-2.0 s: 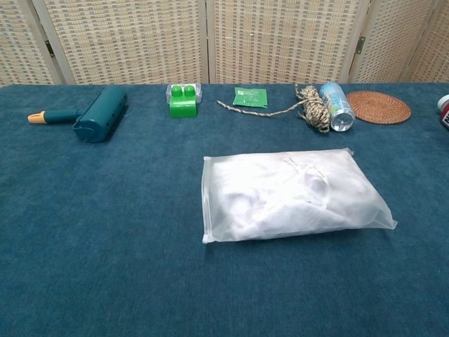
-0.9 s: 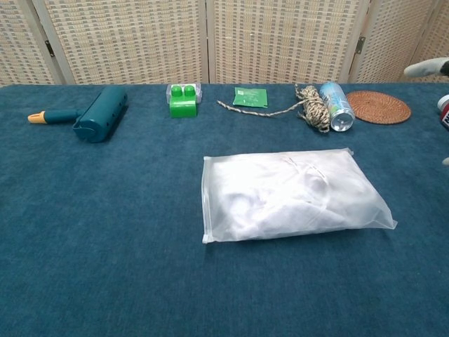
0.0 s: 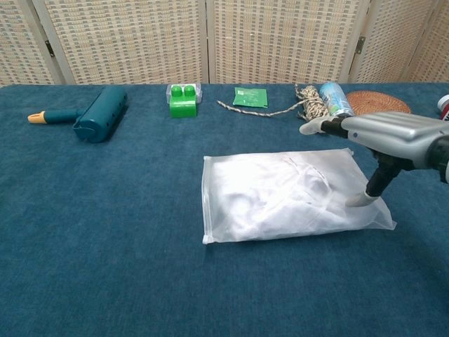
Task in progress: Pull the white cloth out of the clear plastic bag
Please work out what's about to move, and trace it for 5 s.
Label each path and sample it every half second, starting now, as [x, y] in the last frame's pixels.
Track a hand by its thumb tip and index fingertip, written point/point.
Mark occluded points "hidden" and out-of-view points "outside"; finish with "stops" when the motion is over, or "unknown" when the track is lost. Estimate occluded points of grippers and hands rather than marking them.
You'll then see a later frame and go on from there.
clear plastic bag: [290, 196] [286, 199] [280, 199] [277, 191] [284, 150] [279, 112] [263, 90] [253, 71] [241, 59] [229, 53] [219, 51]
white cloth: [289, 194] [286, 198] [280, 198] [277, 190] [284, 150] [280, 113] [265, 90] [255, 72] [242, 59] [231, 54] [220, 52]
left robot hand: outside outside outside outside outside outside [36, 100]/[53, 21] [65, 81]/[83, 12] [71, 60]/[89, 0] [84, 51]/[102, 0] [106, 54]/[121, 0]
right robot hand: [347, 203]/[301, 131] [328, 214]/[284, 152] [316, 218]/[276, 164] [305, 200]/[286, 171] [312, 159]/[295, 130] [317, 128]/[299, 95] [311, 112]/[294, 72] [308, 96]/[290, 51] [299, 84]/[282, 37] [289, 80]/[272, 32] [279, 76]/[264, 28]

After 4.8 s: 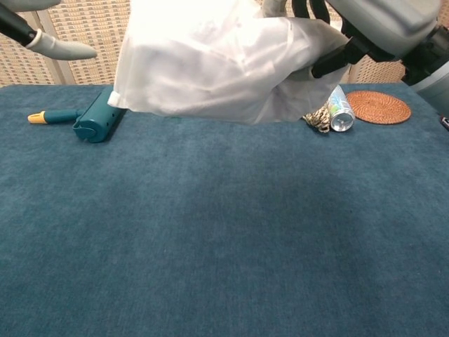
clear plastic bag: [223, 51] [213, 51] [206, 54] [202, 57] [197, 60] [194, 65] [206, 81] [166, 126] [121, 154] [95, 165] [86, 171]
white cloth: [224, 52] [214, 51] [208, 54] [204, 57] [199, 60] [196, 65] [200, 76] [161, 112] [122, 141] [98, 159] [88, 168]
left robot hand: [95, 53]/[112, 0] [121, 55]/[133, 0] [129, 59]/[140, 0] [137, 58]/[146, 0] [145, 38]/[150, 0] [143, 34]/[148, 6] [131, 36]/[142, 9] [120, 47]/[132, 22] [106, 74]/[117, 51] [76, 112]/[90, 84] [51, 131]/[67, 104]
right robot hand: [283, 77]/[267, 29] [273, 75]/[258, 26] [266, 79]/[251, 29] [262, 83]/[248, 33] [261, 86]/[247, 37] [259, 91]/[245, 44] [260, 106]/[245, 56] [269, 125]/[235, 62] [274, 145]/[232, 80] [263, 157]/[229, 113] [244, 164]/[211, 128]

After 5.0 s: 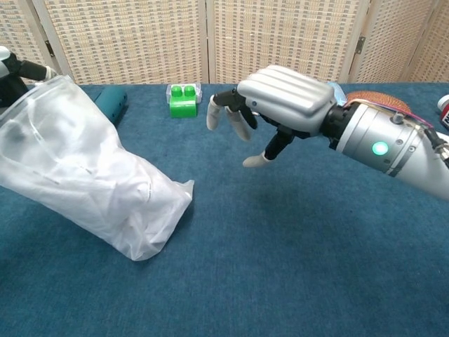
clear plastic bag: [86, 171] [83, 172] [81, 173] [79, 174] [78, 175] [77, 176] [75, 177] [85, 175] [118, 173] [145, 165] [175, 161]
white cloth: [88, 168] [85, 170] [83, 172] [82, 173] [80, 175] [79, 176] [77, 176] [86, 174] [112, 170] [125, 160] [123, 151]
left robot hand: [51, 131]/[67, 104] [47, 134]/[63, 108] [44, 137]/[60, 111] [41, 139]/[57, 114] [37, 141]/[53, 117] [34, 143]/[50, 119] [32, 144]/[47, 120] [32, 143]/[46, 122] [40, 140]/[47, 121] [38, 134]/[42, 115] [28, 128]/[29, 110]
right robot hand: [244, 164]/[211, 128] [229, 175]/[200, 147] [216, 186]/[191, 163] [210, 191]/[186, 171] [198, 193]/[177, 175] [188, 192]/[174, 178] [182, 188]/[174, 182] [193, 178]/[186, 174] [217, 164]/[210, 160] [239, 156]/[233, 151] [263, 149]/[257, 143]

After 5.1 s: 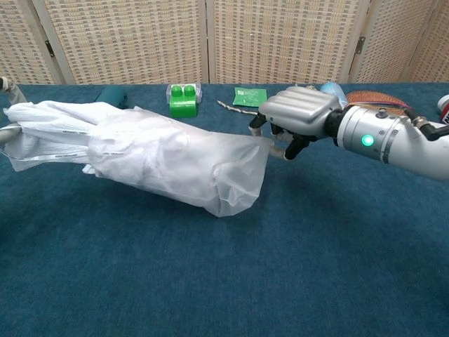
clear plastic bag: [181, 161] [222, 164] [282, 170] [309, 168] stops
white cloth: [122, 149] [119, 152] [112, 183] [116, 184] [116, 195] stops
left robot hand: [26, 127]/[27, 110] [17, 128]/[18, 110] [25, 126]/[26, 107] [30, 121]/[32, 103] [16, 112]/[35, 73] [0, 100]/[7, 40] outside [0, 151]/[10, 74] [19, 176]/[51, 98] [4, 168]/[31, 92] outside
right robot hand: [268, 148]/[262, 141] [307, 137]/[299, 130] [356, 130]/[348, 124] [383, 130]/[375, 121] [395, 130]/[353, 62] [421, 109]/[384, 24] [448, 88]/[435, 6] [448, 95]/[419, 13] [443, 91]/[419, 30] [448, 94]/[435, 35] outside

